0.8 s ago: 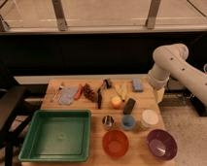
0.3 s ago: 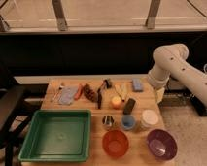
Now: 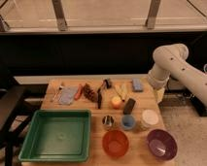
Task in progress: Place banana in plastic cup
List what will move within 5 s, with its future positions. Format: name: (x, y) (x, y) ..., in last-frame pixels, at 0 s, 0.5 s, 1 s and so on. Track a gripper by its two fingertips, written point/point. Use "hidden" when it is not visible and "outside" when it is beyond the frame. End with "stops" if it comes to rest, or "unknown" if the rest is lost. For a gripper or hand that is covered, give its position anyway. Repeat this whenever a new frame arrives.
robot's right gripper: (155, 103)/(139, 86) (155, 103)/(139, 86) (155, 103)/(139, 86) (154, 102)/(137, 86) (144, 94)/(122, 87) (136, 90)/(116, 86) (136, 90)/(116, 86) (132, 90)/(112, 88) (129, 90)/(111, 88) (129, 91)/(111, 88) (128, 93)/(111, 90)

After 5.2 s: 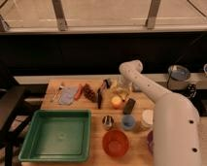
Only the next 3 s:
yellow banana: (122, 91) (122, 91) (124, 93) (128, 97) (131, 102) (129, 110) (126, 118)
robot's right gripper: (127, 94)/(111, 91) (123, 94)/(115, 93) (121, 91)/(120, 91) (126, 90)/(125, 90) (129, 100)/(128, 100) (129, 114)/(121, 111) (134, 122)/(115, 113)

